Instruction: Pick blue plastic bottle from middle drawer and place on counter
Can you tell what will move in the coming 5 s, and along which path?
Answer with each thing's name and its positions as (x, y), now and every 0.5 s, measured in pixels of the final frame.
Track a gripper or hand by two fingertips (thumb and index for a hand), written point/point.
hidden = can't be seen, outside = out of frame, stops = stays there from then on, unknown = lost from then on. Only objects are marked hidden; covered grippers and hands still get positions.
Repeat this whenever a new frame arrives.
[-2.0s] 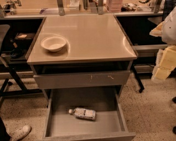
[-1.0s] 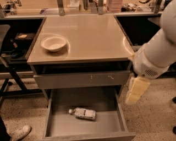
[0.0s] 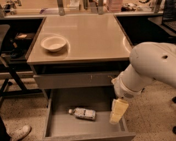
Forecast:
robot gripper with yellow fingers: (113, 123)/(112, 81) (99, 129)/(98, 92) (88, 131)/(87, 97) (83, 131)/(84, 98) (78, 129)/(81, 99) (79, 127)/(82, 100) (80, 127)/(84, 101) (81, 126)/(85, 102) (82, 126)/(86, 103) (82, 127)/(87, 105) (83, 127)/(87, 106)
human hand: outside outside outside outside (4, 100)/(15, 91) outside outside (5, 105)/(15, 97) (9, 106)/(19, 98) (10, 107)/(19, 101) (0, 108)/(4, 104)

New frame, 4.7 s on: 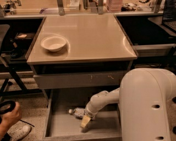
clear plastic bottle with blue label: (83, 113) (83, 114) (82, 115) (82, 115) (88, 115) (94, 114) (96, 112) (102, 104) (105, 98) (108, 92) (108, 80)
robot gripper with yellow fingers: (82, 128)/(87, 105) (83, 126)/(87, 108) (84, 122)/(87, 112) (84, 122)/(88, 112) (90, 122)/(94, 111) (97, 122)/(100, 109) (99, 120)/(103, 107) (105, 113)/(109, 99) (108, 108)/(112, 94) (110, 103)/(115, 88) (111, 91)/(115, 75)
human hand: (8, 107)/(17, 102) (0, 108)/(4, 104) outside outside outside outside outside outside outside outside outside

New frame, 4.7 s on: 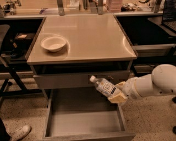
clear plastic bottle with blue label: (109, 90) (108, 75) (108, 59) (105, 46) (100, 41) (96, 40) (94, 41) (94, 42) (95, 42) (95, 42) (96, 43)
robot gripper with yellow fingers: (111, 101)/(115, 86) (111, 85)/(115, 70) (110, 69)/(115, 54) (107, 56)/(112, 40) (102, 50)/(107, 36) (99, 48)/(103, 35) (97, 48)/(101, 36) (97, 49)/(101, 37) (97, 49)/(101, 37) (97, 50)/(101, 36) (96, 53)/(101, 34)

